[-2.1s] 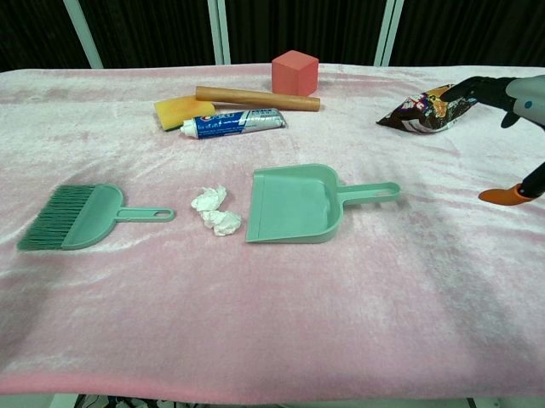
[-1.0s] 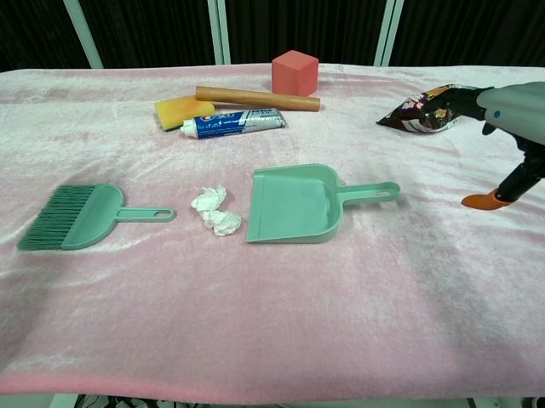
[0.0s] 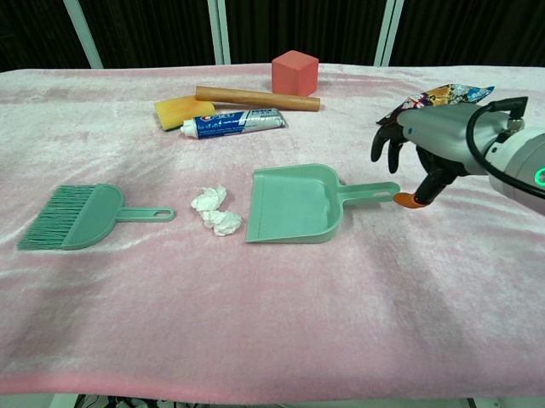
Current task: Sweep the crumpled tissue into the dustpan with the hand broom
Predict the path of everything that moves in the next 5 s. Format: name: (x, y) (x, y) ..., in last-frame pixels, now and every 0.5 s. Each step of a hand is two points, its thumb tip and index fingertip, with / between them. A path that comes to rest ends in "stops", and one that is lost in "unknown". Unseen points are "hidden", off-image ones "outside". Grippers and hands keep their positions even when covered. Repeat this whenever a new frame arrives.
green dustpan: (305, 202) (305, 202) (305, 203) (305, 201) (303, 197) (309, 194) (314, 197) (319, 196) (321, 198) stops
green hand broom: (83, 217) (83, 217) (83, 217) (83, 217) (83, 217) (83, 217) (83, 217) (83, 217) (83, 218) (102, 207) (146, 195)
left robot hand: outside (2, 150)/(20, 32) outside outside (25, 155)/(53, 62) (90, 183)/(115, 139) (129, 217)/(145, 188) (136, 225)/(147, 203) (134, 225)/(143, 207) (150, 208)/(156, 191) (188, 188)/(192, 170)
right robot hand: (395, 198)/(374, 160) (377, 202)/(361, 171) (371, 205)/(359, 182) (368, 201)/(359, 184) (368, 195)/(359, 178) (375, 192)/(366, 174) (380, 195)/(370, 178) (384, 195)/(375, 178) (386, 196)/(377, 180) stops

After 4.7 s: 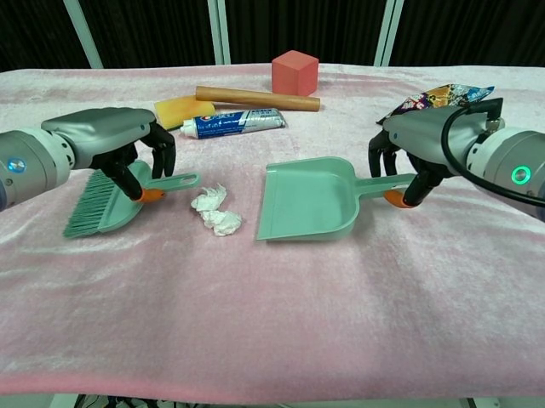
green dustpan: (319, 197) (325, 201) (328, 205) (324, 212) (325, 212) (322, 217) (324, 216) (325, 217) (321, 216) (300, 209) (303, 211)
green hand broom: (118, 196) (170, 193) (225, 189) (291, 182) (324, 133) (254, 172) (304, 193) (296, 140) (270, 94) (202, 96) (179, 109)
crumpled white tissue: (209, 199) hidden hidden (260, 199) (265, 197) (265, 199) hidden hidden (319, 201) (298, 193) (299, 195)
crumpled white tissue: (222, 223) (222, 223) (230, 223) (269, 225) (313, 223) (309, 228) (313, 228) (319, 229) (318, 227) (297, 219) (300, 222)
left robot hand: (163, 194)/(168, 176) (209, 182)/(212, 164) (259, 171)/(260, 153) (330, 159)/(329, 140) (356, 100)/(353, 78) (282, 147)/(281, 129) (341, 167)/(341, 148) (330, 111)/(328, 90) (299, 62)/(297, 41) (225, 69)/(224, 51) (203, 83)/(202, 66)
right robot hand: (385, 194)/(376, 178) (391, 195)/(380, 179) (395, 197)/(384, 181) (391, 205)/(381, 188) (393, 206)/(383, 189) (390, 212)/(380, 195) (391, 212)/(381, 194) (393, 212)/(383, 195) (389, 212)/(380, 195) (369, 208)/(360, 191) (369, 209)/(360, 191)

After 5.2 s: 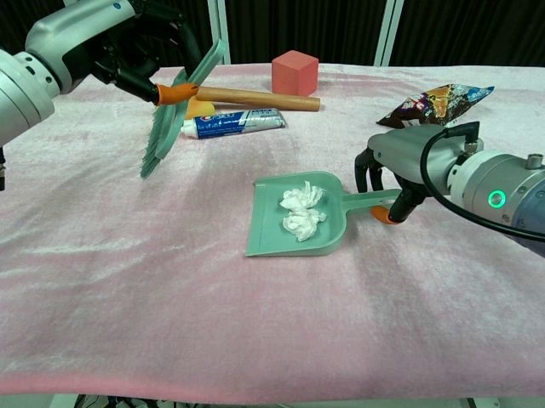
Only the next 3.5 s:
green dustpan: (307, 212) (316, 218) stops
green hand broom: (173, 114) (161, 118) (141, 137) (84, 186) (54, 221) (56, 233) stops
left robot hand: (197, 88)/(196, 71) (186, 94)/(185, 76) (170, 118)/(171, 100) (129, 181)/(135, 163) (104, 219)/(117, 192) (83, 216)/(110, 158) (20, 173)/(51, 68) outside
right robot hand: (371, 210)/(362, 192) (384, 212)/(368, 184) (406, 214)/(371, 146) (430, 199)/(396, 127) (441, 192)/(405, 119) (465, 189)/(429, 110) (543, 163)/(512, 66) outside

